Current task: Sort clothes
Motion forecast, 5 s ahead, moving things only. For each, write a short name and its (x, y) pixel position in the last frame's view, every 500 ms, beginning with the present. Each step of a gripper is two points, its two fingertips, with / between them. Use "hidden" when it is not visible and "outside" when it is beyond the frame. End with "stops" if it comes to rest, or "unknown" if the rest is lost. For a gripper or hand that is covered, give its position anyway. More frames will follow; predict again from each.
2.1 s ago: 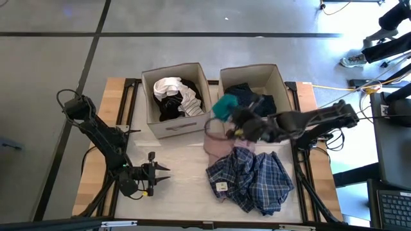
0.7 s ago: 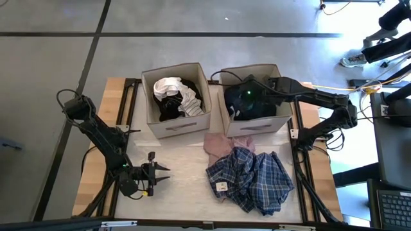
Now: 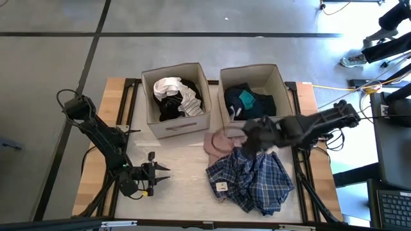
blue plaid garment: (251, 180) (251, 180) (251, 181) (249, 181) (249, 182) (244, 172) (243, 162) (245, 142) (250, 120) (256, 105) (258, 128)
white sock: hidden hidden hidden hidden hidden hidden (258, 189) (258, 188) (257, 182) (256, 177) (256, 176)
robot's right gripper: (241, 143)/(248, 132) (238, 161)/(244, 150) (228, 176)/(230, 164) (225, 182)/(226, 169) (226, 173)/(226, 172) (227, 155)/(227, 154) (228, 137)/(228, 137) (235, 108)/(235, 108) (256, 65)/(256, 65) (263, 46)/(263, 45) (256, 67)/(257, 67)

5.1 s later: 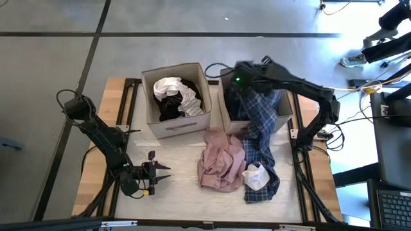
blue plaid garment: (258, 133) (258, 137) (257, 137) (257, 134) (256, 131) (256, 131) (256, 131) (256, 131) (255, 127) (254, 122) (253, 116)
white sock: (256, 176) (256, 176) (256, 176) (256, 176) (256, 176) (256, 176) (256, 176) (256, 176) (256, 173) (255, 167) (261, 160)
robot's right gripper: (252, 73)/(253, 73) (243, 91)/(244, 90) (239, 89)/(246, 83) (236, 92)/(246, 82) (247, 117)/(256, 107) (264, 135)/(272, 126) (260, 144)/(268, 135) (249, 136)/(258, 129) (251, 132)/(254, 129) (248, 126)/(248, 126) (255, 101)/(255, 101)

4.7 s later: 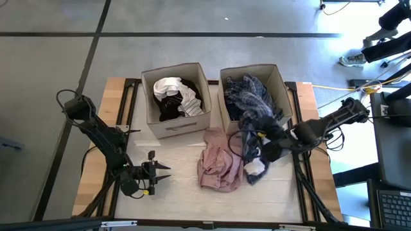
blue plaid garment: (253, 119) (253, 113) (253, 107) (253, 102) (253, 96) (254, 96) (254, 97) (254, 95) (254, 94) (255, 92) (254, 90)
white sock: (255, 165) (265, 157) (267, 153) (265, 151) (263, 149) stops
robot's right gripper: (249, 118)/(249, 117) (258, 90)/(258, 89) (263, 53)/(263, 52) (291, 4)/(292, 4) (276, 22)/(277, 21) (259, 62)/(259, 61) (242, 81)/(242, 81) (239, 83)/(243, 80) (232, 81)/(240, 74) (234, 102)/(240, 93) (232, 105)/(238, 97)

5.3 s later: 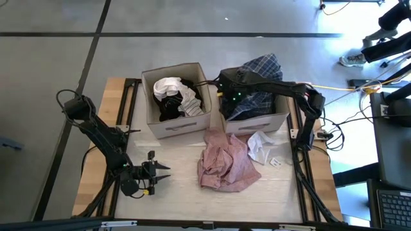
blue plaid garment: (254, 89) (252, 91) (252, 92) (250, 97) stops
white sock: (263, 148) (263, 148) (263, 148) (263, 148) (263, 148) (263, 148) (263, 148) (262, 148) (261, 148) (255, 147) (246, 147)
robot's right gripper: (227, 109)/(233, 102) (232, 98)/(239, 91) (248, 79)/(257, 72) (241, 103)/(248, 97) (241, 103)/(248, 96) (241, 113)/(247, 104) (246, 156)/(250, 146) (254, 161)/(259, 151) (256, 151)/(260, 144) (257, 147)/(257, 147) (252, 147)/(252, 147)

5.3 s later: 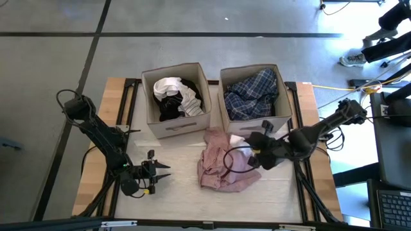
white sock: (241, 146) (220, 131) (198, 116) (194, 94) (191, 96) (191, 103) (192, 108) stops
robot's right gripper: (244, 140)/(244, 140) (226, 127)/(226, 127) (205, 104)/(205, 104) (200, 74)/(200, 74) (195, 83)/(195, 83) (195, 91)/(196, 89) (198, 94)/(203, 85) (220, 122)/(224, 111) (238, 153)/(242, 143) (246, 158)/(251, 149) (248, 156)/(254, 148)

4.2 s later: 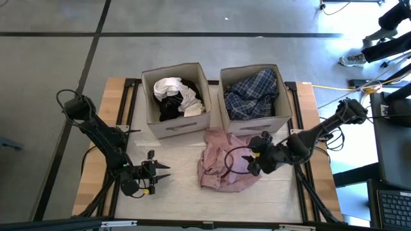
pink garment: (226, 162) (226, 162) (226, 162) (226, 162) (226, 162) (222, 166) (216, 171) (211, 176) stops
robot's left gripper: (171, 169)/(171, 174) (171, 168)/(171, 174) (171, 168)/(171, 174) (171, 168)/(171, 174) (171, 168)/(171, 174) (171, 168)/(171, 174) (172, 165)/(173, 171) (185, 154)/(186, 159) (201, 151)/(201, 164) (187, 168)/(188, 179) (194, 173)/(194, 184)
robot's right gripper: (242, 156)/(247, 147) (247, 157)/(253, 149) (248, 155)/(253, 147) (247, 153)/(253, 146) (247, 155)/(253, 147) (231, 159)/(237, 152) (213, 185)/(214, 174) (231, 175)/(233, 164) (236, 170)/(238, 160) (233, 182)/(233, 172) (217, 182)/(216, 171)

